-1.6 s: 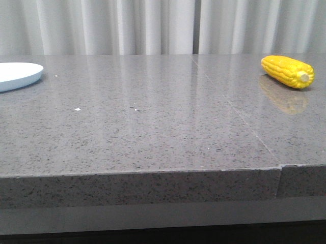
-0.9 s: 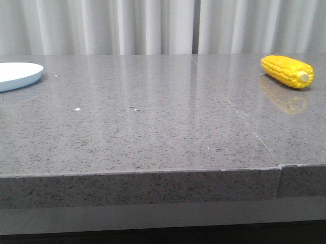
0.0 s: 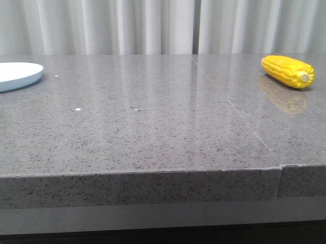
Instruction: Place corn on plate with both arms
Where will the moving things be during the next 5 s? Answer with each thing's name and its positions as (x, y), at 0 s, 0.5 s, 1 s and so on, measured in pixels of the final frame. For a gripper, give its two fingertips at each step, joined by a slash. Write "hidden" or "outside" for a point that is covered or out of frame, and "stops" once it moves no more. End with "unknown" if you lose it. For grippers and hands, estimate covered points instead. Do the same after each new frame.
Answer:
light blue plate: (0, 77) (0, 77) (0, 77) (0, 77) (0, 77) (0, 77) (1, 76) (5, 75) (44, 52) (116, 55) (145, 85)
robot's left gripper: outside outside outside outside outside outside outside outside outside (87, 39)/(88, 38) (102, 66)/(106, 65)

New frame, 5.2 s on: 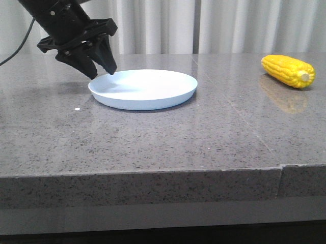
yellow corn cob: (288, 72) (288, 72) (288, 72) (288, 72) (288, 72) (288, 72) (288, 72) (288, 72) (289, 61) (228, 33) (173, 48)
robot's left gripper: (96, 68)/(111, 64) outside outside outside outside stops
robot's right gripper: outside outside outside outside outside outside (300, 22)/outside (275, 59)/(307, 57) (273, 70)/(293, 70) (222, 21)/(243, 22) (145, 46)/(168, 51)

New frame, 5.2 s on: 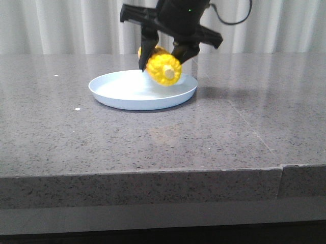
yellow corn cob: (160, 66) (147, 78) stops
robot's right gripper: (144, 62)/(166, 68) (134, 55)/(168, 64) outside outside outside outside outside stops

